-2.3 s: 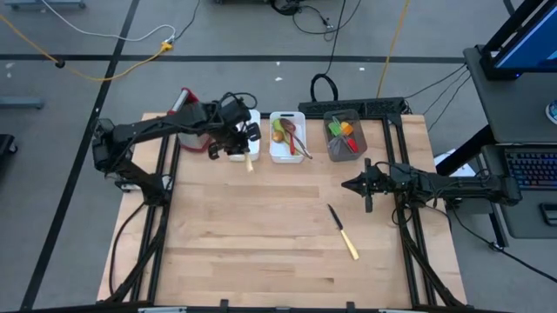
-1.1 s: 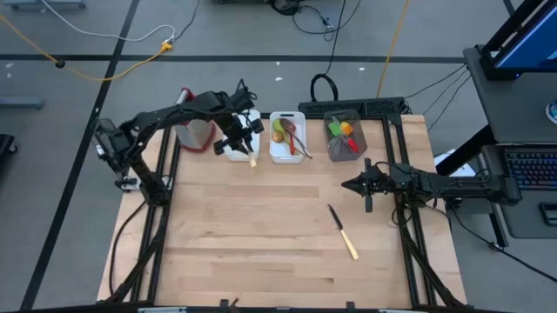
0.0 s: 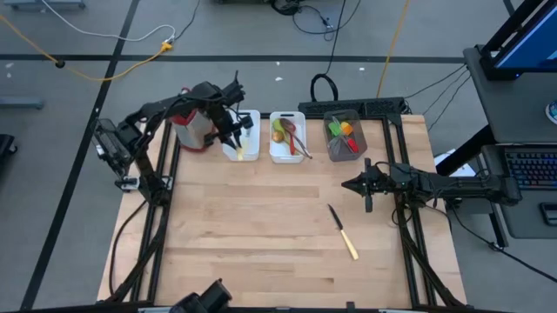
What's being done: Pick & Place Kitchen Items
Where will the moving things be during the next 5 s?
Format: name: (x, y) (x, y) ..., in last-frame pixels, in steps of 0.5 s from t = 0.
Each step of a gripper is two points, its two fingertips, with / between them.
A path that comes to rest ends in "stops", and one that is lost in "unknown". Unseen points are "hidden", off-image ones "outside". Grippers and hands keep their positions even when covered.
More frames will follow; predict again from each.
robot's left gripper: (237, 150)/(238, 149) (232, 147)/(236, 145) (232, 143)/(236, 142) (237, 140)/(241, 138) (236, 141)/(242, 138) (235, 135)/(246, 132) (240, 138)/(250, 139) (252, 155)/(261, 160) (241, 166)/(249, 172) (225, 171)/(230, 179) (214, 173)/(217, 181)
robot's right gripper: (342, 184)/(342, 184) (342, 184)/(342, 184) (342, 184)/(342, 184) (342, 184)/(342, 184) (342, 184)/(342, 184) (342, 191)/(342, 191) (343, 195)/(343, 195) (345, 196)/(345, 196) (341, 201)/(341, 201) (334, 209)/(334, 209) (332, 222)/(332, 222)

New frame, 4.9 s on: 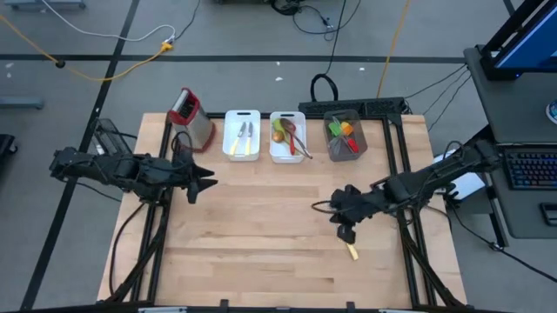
robot's left gripper: (216, 173)/(218, 180) (210, 170)/(212, 179) (209, 170)/(211, 178) (209, 170)/(211, 178) (210, 172)/(211, 181) (212, 181)/(211, 191) (208, 189)/(204, 200) stops
robot's right gripper: (332, 219)/(332, 219) (344, 237)/(344, 237) (349, 229)/(350, 228) (347, 230)/(353, 225) (340, 228)/(346, 223) (337, 226)/(344, 221) (339, 229)/(345, 225) (340, 232)/(347, 228) (341, 235)/(348, 231) (349, 231)/(350, 230) (343, 227)/(344, 226)

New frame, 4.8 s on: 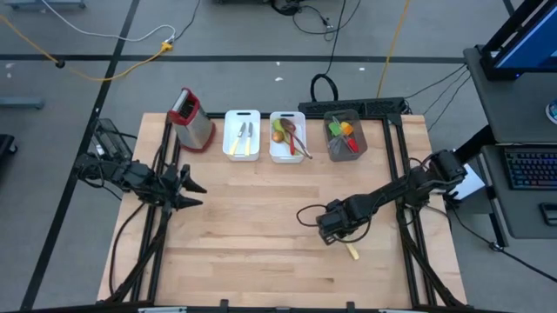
long cream-handled knife: (343, 232) (336, 221) (304, 209) (279, 193) (273, 172) (264, 165) (254, 169) (248, 171) stops
robot's left gripper: (207, 192)/(203, 203) (207, 193)/(203, 203) (207, 193)/(203, 204) (207, 194)/(202, 205) (206, 187)/(201, 198) (214, 188)/(209, 198) (232, 185)/(229, 196) (243, 183)/(240, 193) (255, 175)/(251, 193) (260, 173)/(255, 190) (268, 179)/(262, 194)
robot's right gripper: (346, 230)/(347, 230) (339, 221)/(340, 220) (293, 213)/(294, 213) (281, 190)/(280, 190) (279, 165)/(279, 165) (260, 157)/(259, 157) (249, 168)/(248, 167) stops

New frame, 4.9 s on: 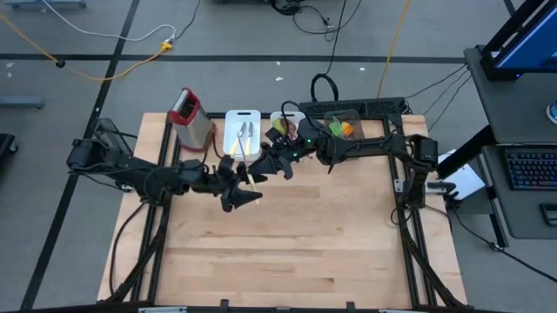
long cream-handled knife: (249, 171) (248, 171) (248, 170) (248, 170) (249, 171) (244, 170) (236, 169) (234, 164) (240, 153) (246, 139) (246, 133)
robot's left gripper: (268, 179)/(262, 195) (268, 177)/(263, 190) (267, 182)/(265, 185) (267, 185)/(266, 186) (267, 186)/(267, 187) (266, 189)/(266, 190) (253, 185)/(254, 186) (246, 180)/(247, 181) (253, 164)/(253, 164) (271, 144)/(271, 143) (268, 140)/(268, 139)
robot's right gripper: (249, 170)/(249, 169) (250, 170)/(249, 169) (250, 170)/(249, 169) (249, 170)/(248, 169) (249, 170)/(248, 168) (250, 169)/(249, 168) (253, 173)/(253, 171) (273, 172)/(273, 172) (303, 172)/(303, 172) (320, 173)/(320, 173) (326, 175)/(326, 175)

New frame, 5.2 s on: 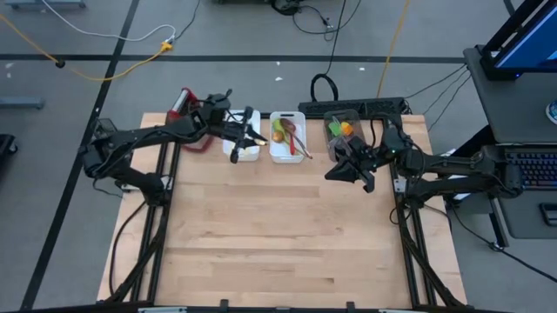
robot's left gripper: (266, 142)/(267, 140) (270, 146)/(271, 144) (269, 143)/(270, 141) (267, 138)/(268, 135) (266, 137)/(266, 135) (265, 137)/(266, 135) (264, 138)/(267, 130) (264, 139)/(267, 130) (260, 132)/(263, 124) (255, 121)/(255, 116) (240, 135)/(234, 138)

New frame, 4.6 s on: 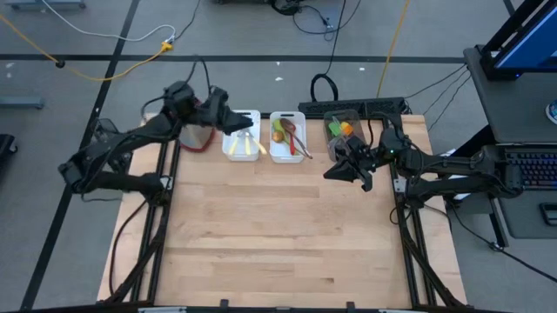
robot's left gripper: (253, 122)/(252, 119) (237, 141)/(232, 144) (226, 161)/(223, 168) (215, 177)/(212, 186) (199, 174)/(196, 182) (206, 177)/(203, 185) (213, 178)/(211, 187) (217, 182)/(216, 190) stops
robot's right gripper: (325, 175)/(325, 175) (323, 171)/(323, 171) (322, 170)/(322, 170) (322, 170)/(322, 170) (336, 164)/(336, 164) (342, 174)/(342, 174) (349, 179)/(349, 179) stops

